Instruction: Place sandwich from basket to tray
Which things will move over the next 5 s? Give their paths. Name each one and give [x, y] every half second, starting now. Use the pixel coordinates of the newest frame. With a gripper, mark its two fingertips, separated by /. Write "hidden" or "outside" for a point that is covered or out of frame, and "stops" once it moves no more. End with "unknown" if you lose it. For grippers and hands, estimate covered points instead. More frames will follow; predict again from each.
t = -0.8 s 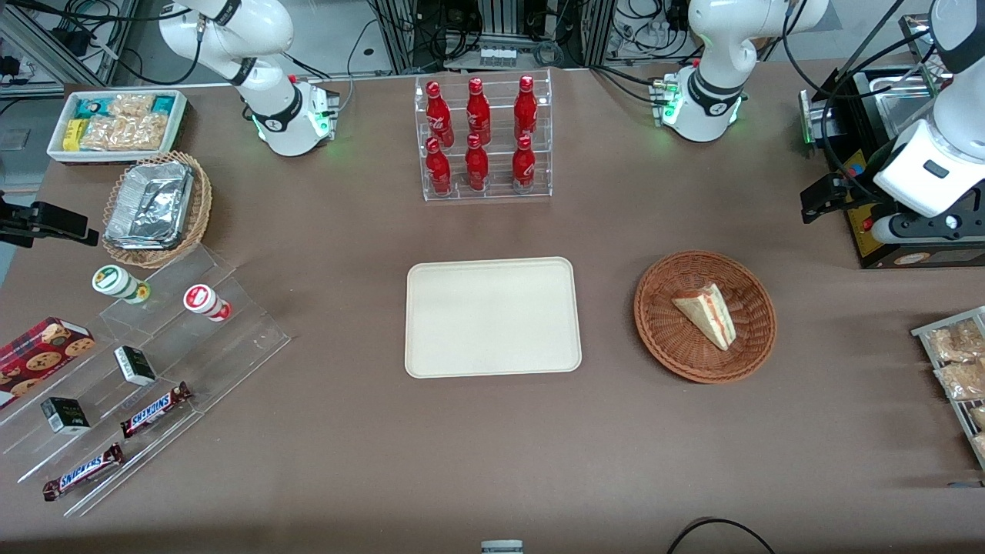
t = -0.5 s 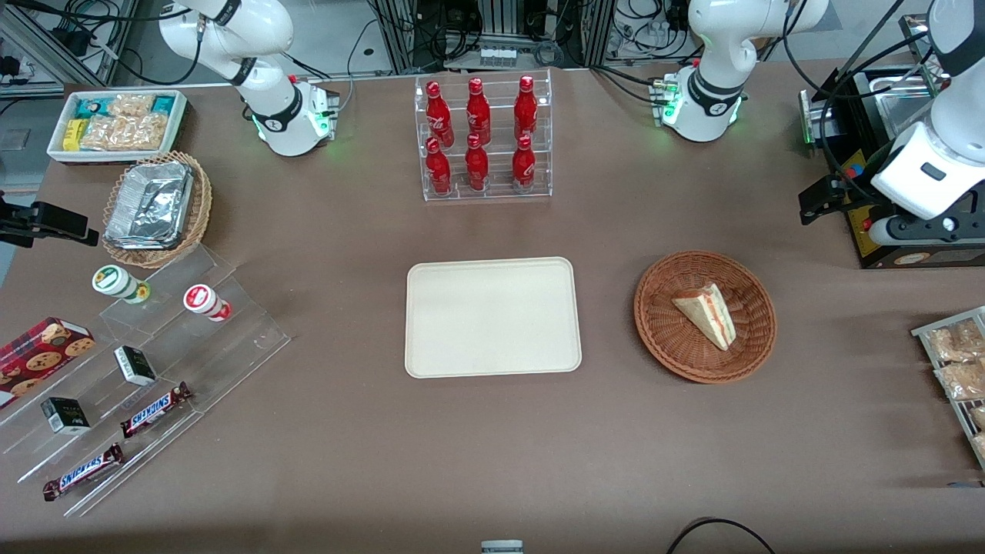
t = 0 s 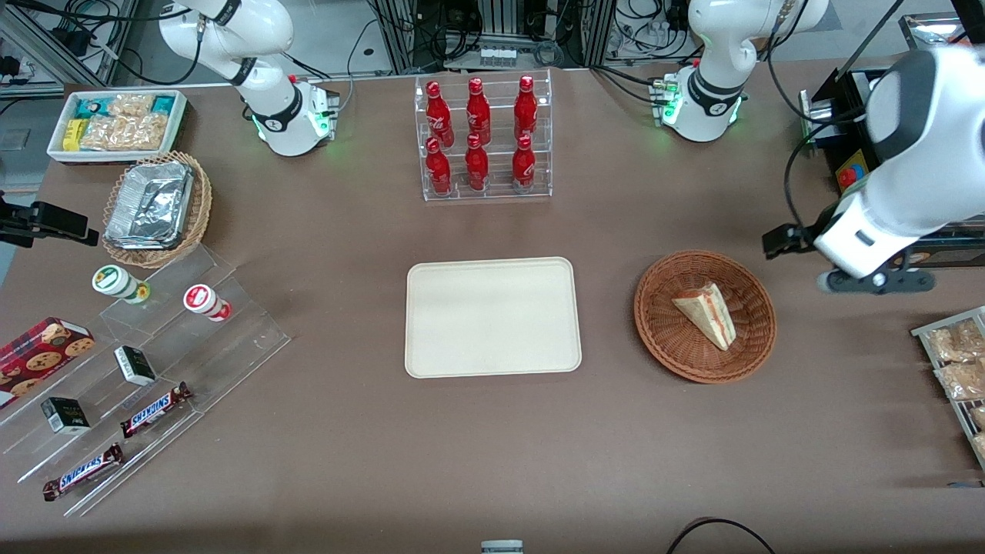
triangular sandwich: [706, 314] [706, 314] [706, 314] [707, 315] [708, 318] [708, 319] [708, 322] [719, 323] [648, 337] [551, 334] [515, 324]
gripper: [769, 255]/[826, 254] [732, 284]/[780, 283] [723, 303]/[760, 282] [704, 306]/[731, 278] [693, 308]/[720, 280] [692, 313]/[717, 287] [697, 309]/[708, 298] [712, 309]/[717, 304] [646, 312]/[653, 309] [546, 311]/[553, 309] [503, 302]/[510, 300]

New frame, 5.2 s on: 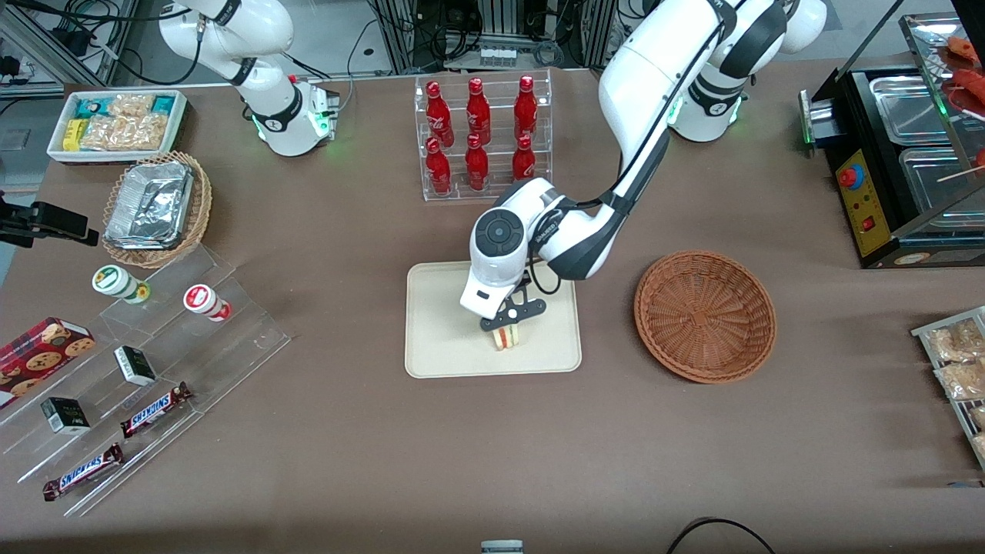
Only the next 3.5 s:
gripper: [495, 300]/[502, 298] [491, 302]/[498, 299] [470, 309]/[502, 297] [485, 307]/[529, 292] [570, 322]/[619, 309] [646, 303]/[699, 297] [707, 259]/[763, 261] [768, 217]/[828, 223]

